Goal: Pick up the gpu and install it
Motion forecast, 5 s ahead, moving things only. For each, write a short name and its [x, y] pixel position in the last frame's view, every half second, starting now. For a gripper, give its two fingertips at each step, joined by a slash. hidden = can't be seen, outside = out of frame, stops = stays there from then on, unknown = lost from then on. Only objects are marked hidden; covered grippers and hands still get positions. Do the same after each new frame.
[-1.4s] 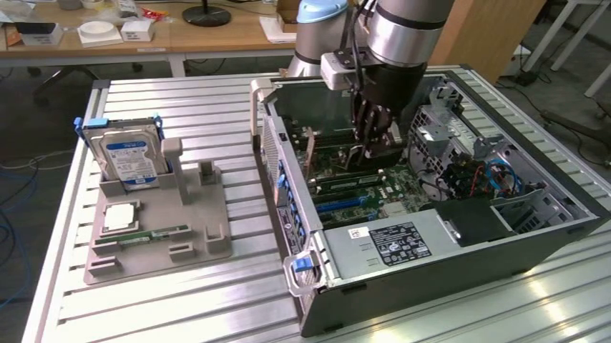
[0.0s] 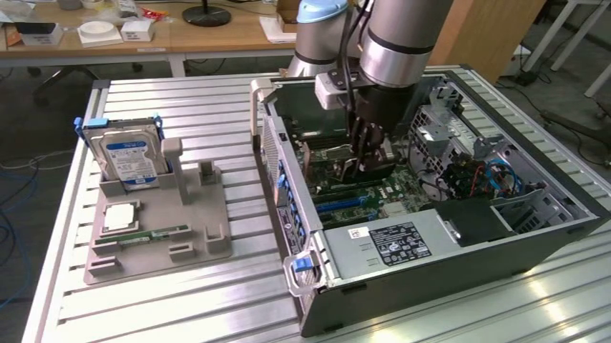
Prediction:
graphics card: [349, 171] [349, 173] [348, 175] [347, 177] [347, 179] [346, 179] [346, 181] [345, 182] stops
gripper: [354, 170]/[358, 177] [352, 173]/[356, 181] [351, 177]/[355, 184] [351, 177]/[355, 185] [351, 179]/[355, 186] [351, 180]/[355, 187] [351, 181]/[355, 188] [350, 182]/[354, 190] [349, 183]/[352, 191] stops

